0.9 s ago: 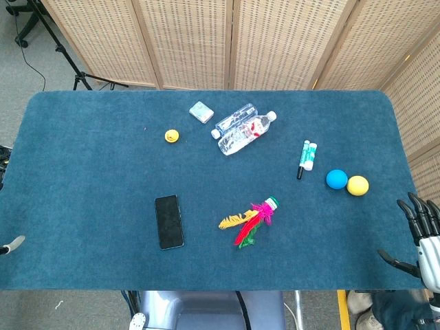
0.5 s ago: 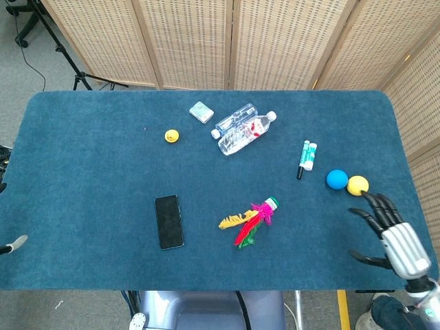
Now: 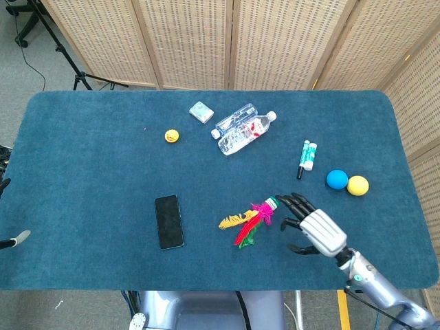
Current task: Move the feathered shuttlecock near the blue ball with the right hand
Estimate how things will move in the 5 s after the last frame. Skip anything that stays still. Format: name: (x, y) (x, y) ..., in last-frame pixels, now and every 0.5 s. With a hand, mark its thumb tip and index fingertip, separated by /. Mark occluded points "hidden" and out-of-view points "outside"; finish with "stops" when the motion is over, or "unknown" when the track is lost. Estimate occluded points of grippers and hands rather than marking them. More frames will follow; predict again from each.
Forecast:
colorful feathered shuttlecock: (252, 220) (251, 220) (250, 220) (250, 221) (250, 220) (228, 212) (242, 205) (270, 200) (281, 200) (292, 203) (294, 206)
right robot hand: (288, 246)/(282, 230) (261, 248)/(253, 233) (245, 245)/(238, 230) (242, 242)/(237, 231) (240, 239)/(236, 230) (237, 216)/(238, 207) (250, 206)/(251, 197) (271, 204)/(272, 196) (286, 207)/(286, 189) (309, 218)/(311, 177) (333, 221)/(342, 168)

